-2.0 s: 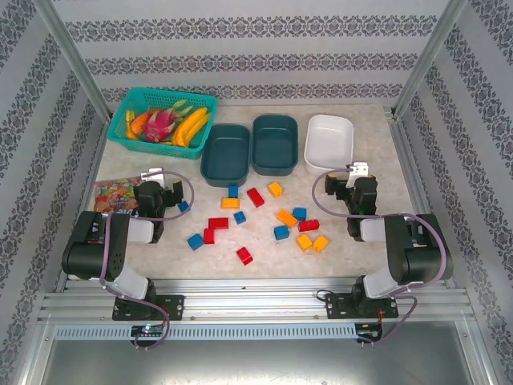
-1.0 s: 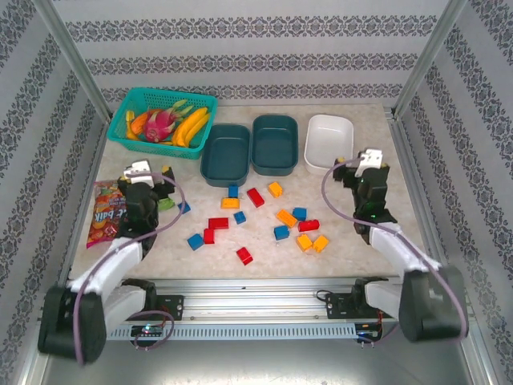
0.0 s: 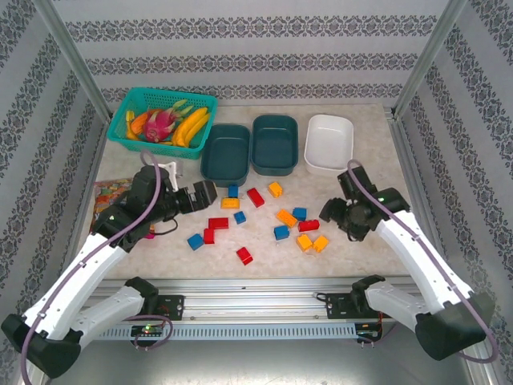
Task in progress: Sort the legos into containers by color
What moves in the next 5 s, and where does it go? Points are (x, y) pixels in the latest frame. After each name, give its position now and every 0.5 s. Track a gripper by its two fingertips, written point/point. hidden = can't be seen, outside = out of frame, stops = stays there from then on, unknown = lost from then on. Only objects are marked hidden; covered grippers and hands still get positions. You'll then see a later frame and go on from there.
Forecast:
small orange lego brick: (320, 243) (320, 243) (324, 212) (328, 182) (328, 160) (321, 151) stops
robot's left gripper: (189, 196)/(214, 190) (225, 215)/(250, 217) (231, 216)/(256, 218) (236, 202)/(262, 201) (239, 161)/(262, 150) (243, 156)/(266, 146) (218, 164)/(243, 152) (174, 205)/(193, 191) (175, 214)/(191, 204) (181, 212)/(188, 207) (198, 165)/(206, 161)
robot's right gripper: (327, 217)/(348, 230) (318, 237)/(332, 249) (315, 238)/(325, 248) (324, 204)/(332, 210) (328, 152)/(335, 156) (320, 148)/(329, 153) (319, 134)/(333, 142) (255, 198)/(274, 195) (243, 208)/(261, 202) (243, 207)/(261, 201) (257, 178)/(276, 177)

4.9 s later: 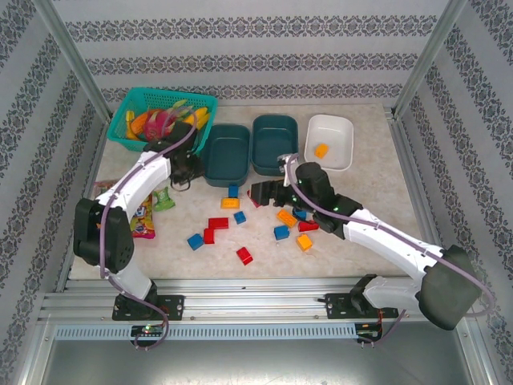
long red lego brick: (309, 225) (309, 225) (309, 225) (309, 225) (309, 225) (309, 225) (310, 225) (310, 207) (279, 161) (270, 152) (268, 152)
robot's left gripper: (190, 178)/(198, 175) (222, 154)/(230, 151) (223, 165)/(233, 162) (220, 150)/(235, 146) (229, 175)/(249, 171) (223, 196)/(241, 193) (223, 197)/(241, 194) (222, 192)/(242, 188) (215, 161)/(235, 151) (212, 152)/(231, 141) (196, 168)/(216, 155)
robot's right gripper: (251, 187)/(271, 184) (271, 149)/(290, 154) (290, 154)/(311, 162) (299, 167)/(321, 174) (321, 197)/(332, 212) (312, 213)/(318, 228) (312, 222)/(315, 231) (321, 203)/(323, 209) (282, 149)/(286, 153) (271, 145)/(276, 149) (269, 137)/(279, 146)

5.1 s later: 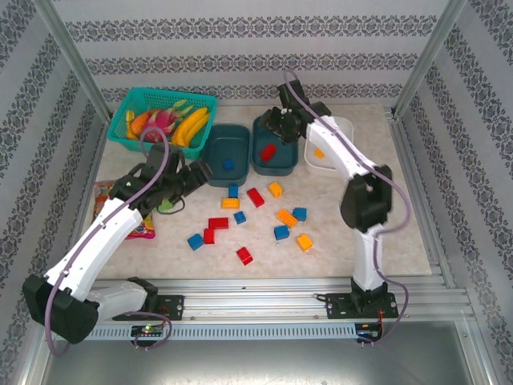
blue lego brick: (196, 241) (196, 241) (196, 241) (197, 241) (197, 242) (206, 217) (216, 185) (222, 168) (220, 173) stops
robot's left gripper: (187, 187)/(207, 174) (182, 244)/(198, 230) (187, 246)/(201, 233) (192, 243)/(202, 234) (192, 246)/(202, 237) (194, 215)/(203, 208) (219, 157)/(229, 154) (216, 171)/(226, 169) (214, 168)/(230, 165) (225, 167)/(246, 163) (218, 202)/(239, 202)
robot's right gripper: (264, 126)/(277, 134) (234, 219)/(253, 211) (226, 226)/(244, 214) (224, 225)/(242, 213) (224, 223)/(241, 212) (227, 211)/(246, 201) (251, 159)/(272, 159) (262, 155)/(283, 159) (268, 159)/(290, 163) (307, 210)/(326, 224) (302, 231)/(314, 249)

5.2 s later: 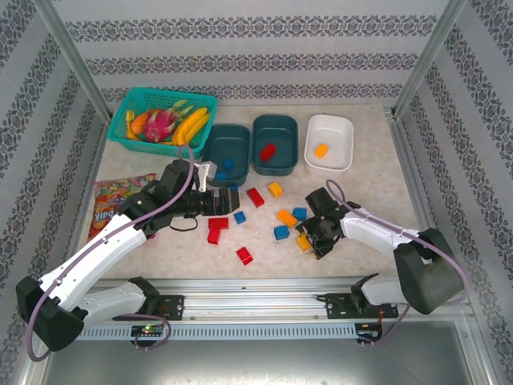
small orange lego brick: (304, 242) (309, 234) (328, 167) (321, 158) hidden hidden hidden hidden (317, 162) stops
robot's left gripper: (218, 201)/(239, 201) (222, 200)/(243, 199) (251, 172)/(271, 167) (267, 151)/(287, 146) (253, 161)/(274, 155) (221, 181)/(244, 175) (220, 201)/(240, 199) (225, 196)/(241, 198) (230, 191)/(240, 193) (228, 189)/(237, 190) (215, 159)/(224, 158)
robot's right gripper: (301, 236)/(312, 252) (305, 234)/(312, 244) (326, 155)/(334, 163) (317, 156)/(326, 162) (314, 147)/(332, 157) (297, 140)/(318, 145) (275, 213)/(294, 211) (274, 209)/(294, 207) (281, 207)/(301, 207) (283, 206)/(303, 207) (274, 197)/(294, 199)

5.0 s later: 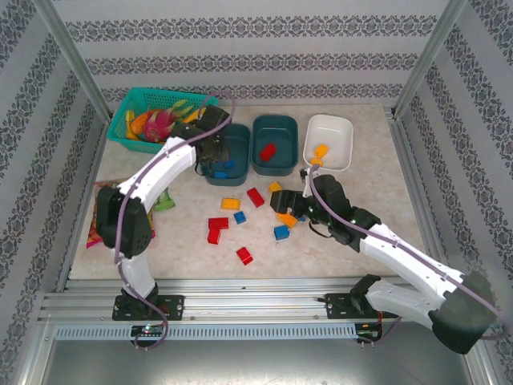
robot's left gripper: (213, 157)/(222, 157) (213, 167)/(221, 167) (209, 165)/(225, 165) (188, 147)/(212, 142) (163, 210)/(185, 201) (157, 217)/(179, 207) (157, 216)/(178, 206) (157, 216)/(178, 206) (166, 213)/(186, 203) (210, 178)/(230, 171) (250, 167)/(270, 163)
robot's right gripper: (273, 196)/(293, 198) (270, 167)/(288, 173) (266, 160)/(284, 167) (253, 179)/(273, 179) (231, 211)/(246, 198) (228, 212)/(241, 198) (226, 210)/(237, 197) (228, 209)/(234, 202) (224, 200)/(229, 194) (300, 148)/(308, 147) (329, 156)/(336, 157)

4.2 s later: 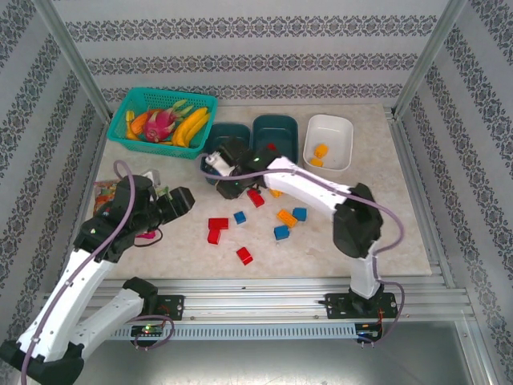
small red lego brick: (214, 237) (214, 237) (214, 237) (214, 237) (214, 237) (214, 237) hidden hidden (277, 156) (279, 160) (279, 160)
robot's left gripper: (171, 207)/(191, 197) (222, 175)/(242, 168) (255, 165)/(275, 160) (249, 164)/(270, 159) (201, 228)/(224, 225) (203, 237)/(223, 238) (210, 233)/(219, 234) (254, 165)/(263, 165) (273, 156)/(281, 156) (270, 159)/(285, 157) (249, 142)/(267, 139)
robot's right gripper: (225, 190)/(231, 184) (318, 146)/(326, 147) (330, 158)/(337, 159) (323, 150)/(339, 153) (267, 180)/(286, 179) (271, 236)/(288, 234) (268, 226)/(285, 224) (292, 161)/(312, 164) (314, 145)/(330, 157) (315, 160)/(332, 172) (300, 189)/(320, 196)

